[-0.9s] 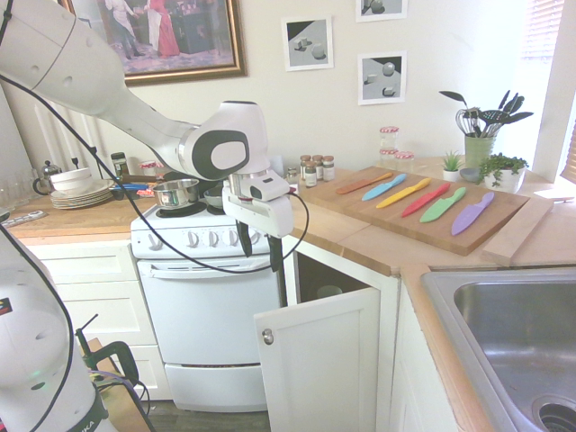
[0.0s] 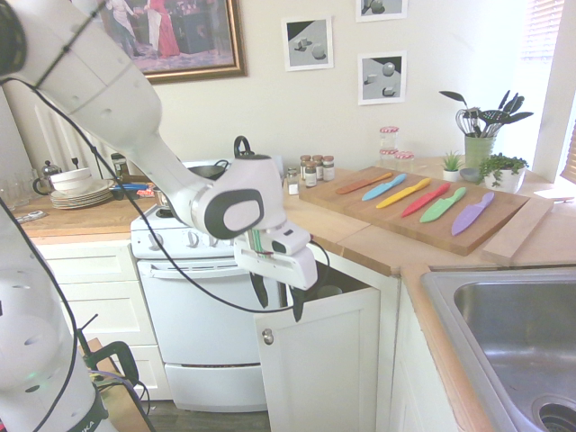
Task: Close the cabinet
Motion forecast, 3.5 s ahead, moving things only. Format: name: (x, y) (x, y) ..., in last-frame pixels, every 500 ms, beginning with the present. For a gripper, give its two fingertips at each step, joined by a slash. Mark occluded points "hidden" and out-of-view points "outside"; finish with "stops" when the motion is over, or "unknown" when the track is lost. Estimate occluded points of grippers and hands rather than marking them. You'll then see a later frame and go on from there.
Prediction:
white cabinet door: (321, 374) (321, 374) (321, 374) (321, 374) (321, 374) (320, 369) (324, 361) (332, 350)
robot gripper: (265, 306)/(297, 321) (290, 333)/(327, 338) (297, 328)/(335, 331) (303, 328)/(327, 329) (309, 327)/(319, 327) (302, 316)/(308, 316) (301, 297)/(305, 297) (305, 273)/(309, 273)

